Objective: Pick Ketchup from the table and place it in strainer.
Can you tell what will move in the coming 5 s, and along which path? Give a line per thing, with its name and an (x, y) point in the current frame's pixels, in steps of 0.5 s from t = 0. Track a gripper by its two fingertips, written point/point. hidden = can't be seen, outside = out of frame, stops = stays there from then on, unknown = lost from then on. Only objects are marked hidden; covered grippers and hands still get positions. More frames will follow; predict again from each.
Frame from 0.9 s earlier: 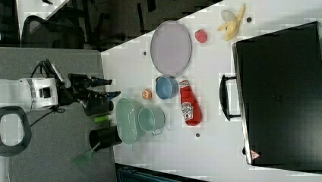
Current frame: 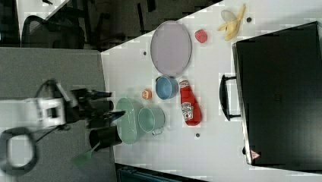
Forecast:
red ketchup bottle: (190, 104) (190, 104) (190, 104) (190, 103) (189, 103) (185, 103) (177, 103) (147, 105) (109, 106) (110, 118) (115, 124)
black robot gripper: (112, 94)/(125, 113) (140, 100)/(149, 111) (168, 106)/(172, 109) (180, 107)/(184, 108) (188, 106)/(192, 107) (188, 106)/(191, 107) (180, 107)/(183, 109) (150, 109)/(153, 111) (113, 111)/(115, 113) (113, 123)/(116, 124) (112, 125)/(114, 128)

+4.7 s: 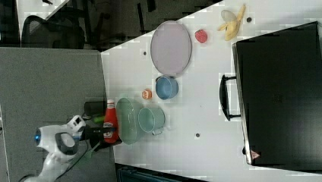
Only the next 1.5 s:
red ketchup bottle: (111, 123) (119, 124) (127, 125) (131, 125)
black robot gripper: (113, 129)/(116, 130) (111, 122)/(113, 127) (109, 116)/(111, 125) (92, 111)/(100, 123)

